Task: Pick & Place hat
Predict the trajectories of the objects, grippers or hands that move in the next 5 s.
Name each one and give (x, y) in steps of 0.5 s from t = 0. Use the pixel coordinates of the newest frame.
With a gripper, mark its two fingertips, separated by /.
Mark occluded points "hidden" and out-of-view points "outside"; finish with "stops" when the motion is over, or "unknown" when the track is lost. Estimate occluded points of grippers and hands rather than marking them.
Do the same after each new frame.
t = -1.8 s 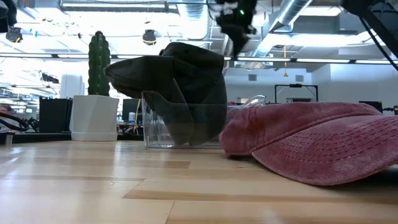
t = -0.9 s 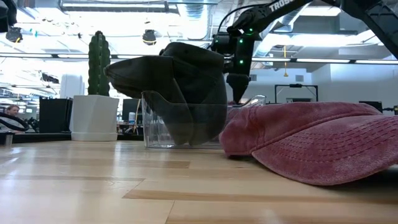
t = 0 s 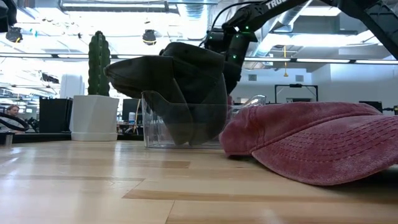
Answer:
pink baseball cap: (206, 118) (188, 122) (187, 123) (186, 123) (184, 124) hidden hidden hidden hidden hidden hidden
robot's right gripper: (219, 103)/(219, 103) (210, 93)/(210, 93) (210, 86)/(211, 90) (205, 76)/(206, 87) (201, 82)/(202, 87) (208, 86)/(208, 86) (206, 71)/(206, 71) (182, 81)/(182, 81) (168, 69)/(168, 69) (158, 71)/(158, 71) (154, 78)/(154, 79)

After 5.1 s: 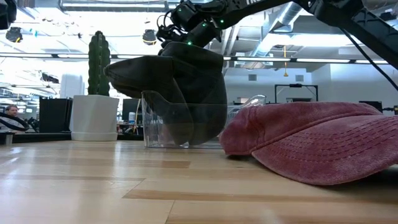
robot's right gripper: (153, 78)/(153, 78) (152, 65)/(154, 67) (170, 63)/(171, 65) (205, 39)/(205, 44) outside outside (386, 43)/(372, 53) outside/(397, 107) outside outside outside

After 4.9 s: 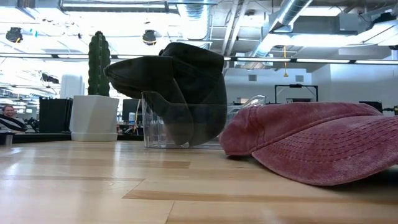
faded red baseball cap: (316, 141) (318, 134) (308, 137) (302, 139) (302, 139) (302, 139) (302, 139) (302, 139) (302, 139) (305, 138) (312, 136)
robot's right gripper: outside outside outside outside (318, 58)/(315, 55) (307, 87)/(311, 81) (353, 71)/(354, 79) (346, 81)/(344, 87) (321, 106)/(320, 110) (310, 113)/(311, 121) (320, 128)/(323, 137)

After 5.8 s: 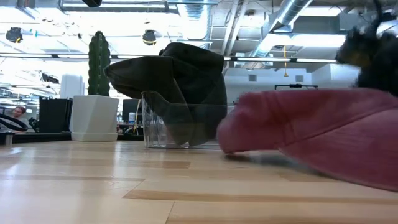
faded red baseball cap: (325, 133) (324, 98) (323, 64) (318, 44) hidden hidden hidden hidden hidden hidden hidden
robot's right gripper: (332, 133)/(332, 133) (326, 47)/(326, 47) (330, 1)/(330, 1) outside outside outside outside outside outside outside outside

